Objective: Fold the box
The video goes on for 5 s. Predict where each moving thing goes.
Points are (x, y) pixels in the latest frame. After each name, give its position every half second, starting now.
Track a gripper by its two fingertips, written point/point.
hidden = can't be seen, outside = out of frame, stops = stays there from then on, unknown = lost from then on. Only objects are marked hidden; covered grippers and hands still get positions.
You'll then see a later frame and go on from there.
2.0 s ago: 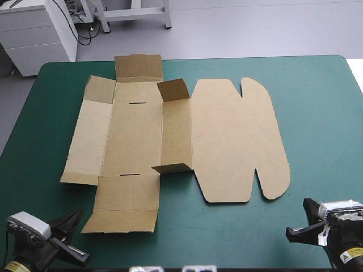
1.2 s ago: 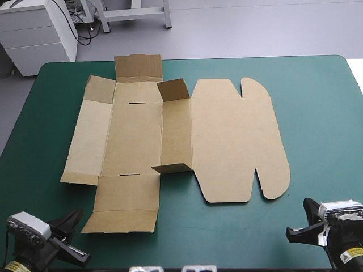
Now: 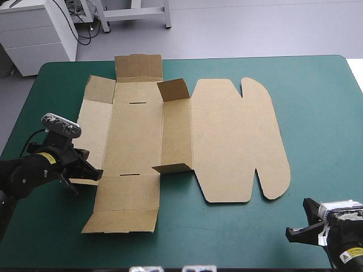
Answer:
brown cardboard box: (176, 144) (176, 144) (176, 144) (176, 144) (177, 144) (178, 144) (179, 143) (170, 135) (180, 147) (167, 163) (178, 159)
left gripper: (87, 153)/(102, 174) (79, 135)/(76, 144) (62, 137)/(59, 141) (64, 139)/(59, 144) (81, 140)/(65, 152) (100, 143)/(85, 152) (99, 145)/(94, 148) (92, 131)/(89, 134) (112, 116)/(108, 116) (133, 112)/(129, 109) (151, 111)/(149, 106)
right gripper: (288, 234)/(306, 201) (288, 234)/(306, 201) (288, 234)/(306, 201) (288, 234)/(306, 201) (288, 234)/(306, 201) (288, 234)/(306, 201) (288, 234)/(306, 201) (287, 234)/(306, 201) (285, 232)/(303, 200) (281, 229)/(295, 197) (280, 227)/(295, 195)

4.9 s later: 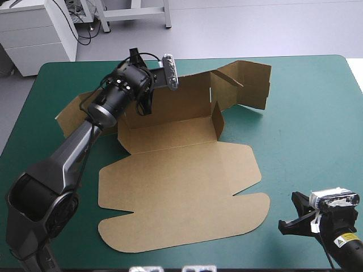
brown cardboard box: (173, 155) (191, 167) (190, 170) (189, 169) (189, 169) (189, 169) (189, 169) (185, 169) (182, 170) stops
left gripper: (145, 112)/(142, 107) (165, 110)/(166, 104) (162, 113)/(163, 107) (163, 110)/(163, 104) stops
right gripper: (280, 227)/(294, 195) (281, 227)/(295, 195) (281, 227)/(296, 195) (280, 223)/(294, 194) (281, 166)/(295, 146) (267, 80)/(283, 83) (254, 78)/(262, 88) (253, 85)/(260, 95) (254, 105)/(261, 111) (244, 129)/(247, 133) (235, 139)/(237, 143)

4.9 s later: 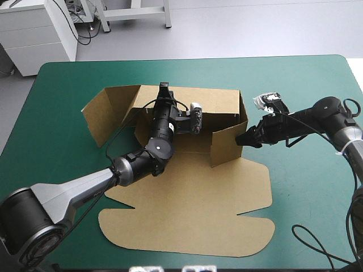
brown cardboard box: (181, 170) (179, 170) (178, 170) (179, 170) (184, 170) (189, 169) (191, 165) (190, 159) (191, 159) stops
left gripper: (164, 109)/(164, 104) (163, 109)/(163, 103) (162, 109)/(162, 103) (163, 108)/(163, 103) (170, 113)/(170, 100) (177, 118)/(177, 97) (183, 124)/(184, 97) (190, 132)/(191, 105) (175, 134)/(178, 115) (122, 119)/(128, 122) (69, 104)/(79, 128)
right gripper: (237, 139)/(239, 143) (224, 139)/(228, 144) (218, 136)/(224, 140) (223, 130)/(231, 126) (224, 127)/(232, 123) (226, 123)/(233, 120) (225, 117)/(232, 115) (221, 111)/(229, 110) stops

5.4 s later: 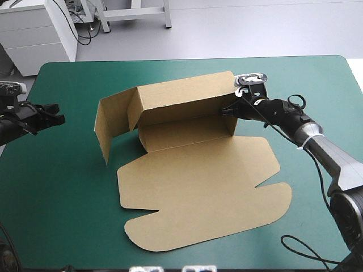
brown cardboard box: (193, 162) (202, 163) (197, 180) (192, 180) (196, 177) (197, 171) (198, 166) stops
left gripper: (58, 107)/(64, 120) (63, 106)/(67, 117) (68, 103)/(71, 114) (77, 104)/(82, 116) (74, 101)/(80, 113) (71, 99)/(79, 111) (70, 98)/(78, 110) (71, 98)/(78, 111) (73, 100)/(80, 112) stops
right gripper: (222, 112)/(229, 110) (234, 110)/(241, 110) (243, 113)/(248, 113) (240, 115)/(246, 115) (242, 113)/(247, 113) (238, 109)/(243, 109) (234, 106)/(241, 106) (231, 104)/(246, 104) (230, 105)/(251, 105) (235, 116)/(249, 116) (240, 127)/(247, 127)

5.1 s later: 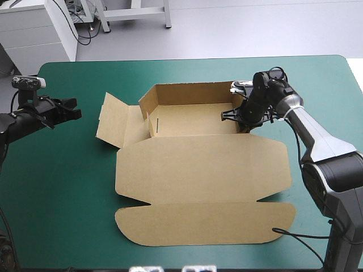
brown cardboard box: (198, 164) (193, 147) (209, 126) (197, 124) (206, 132) (207, 136) (208, 140) (209, 140) (210, 140) (208, 141) (206, 143)
left gripper: (76, 101)/(81, 114) (75, 101)/(81, 114) (56, 100)/(59, 105) (80, 109)/(83, 114) (114, 102)/(115, 106) (127, 98)/(128, 102) (136, 96)/(137, 100) (138, 97)/(138, 101) (143, 97)/(144, 101) (146, 102)/(146, 106) (149, 107)/(149, 112)
right gripper: (241, 130)/(247, 129) (242, 110)/(248, 109) (267, 89)/(274, 88) (265, 87)/(271, 86) (249, 92)/(255, 91) (243, 95)/(248, 94) (238, 97)/(244, 96) (238, 97)/(244, 96) (239, 97)/(245, 96) (237, 98)/(243, 97) (235, 99)/(240, 98)

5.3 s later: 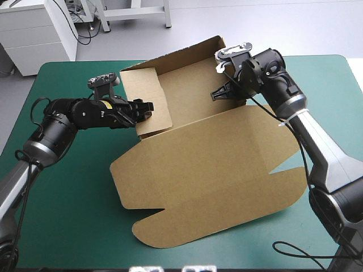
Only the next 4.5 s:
brown cardboard box: (205, 144) (203, 146) (204, 146) (198, 157) (192, 167) (187, 175) stops
left gripper: (151, 110)/(150, 115) (152, 114)/(151, 119) (138, 119)/(131, 120) (138, 124)/(131, 125) (138, 128)/(131, 129) (138, 132)/(132, 133) (139, 132)/(132, 132) (141, 131)/(123, 131) (141, 111)/(116, 113) (130, 83)/(100, 89)
right gripper: (233, 100)/(239, 98) (229, 102)/(234, 100) (229, 102)/(235, 100) (227, 112)/(233, 110) (225, 121)/(231, 120) (224, 129)/(230, 128) (225, 131)/(233, 130) (221, 129)/(240, 127) (216, 111)/(241, 110) (215, 93)/(240, 92)

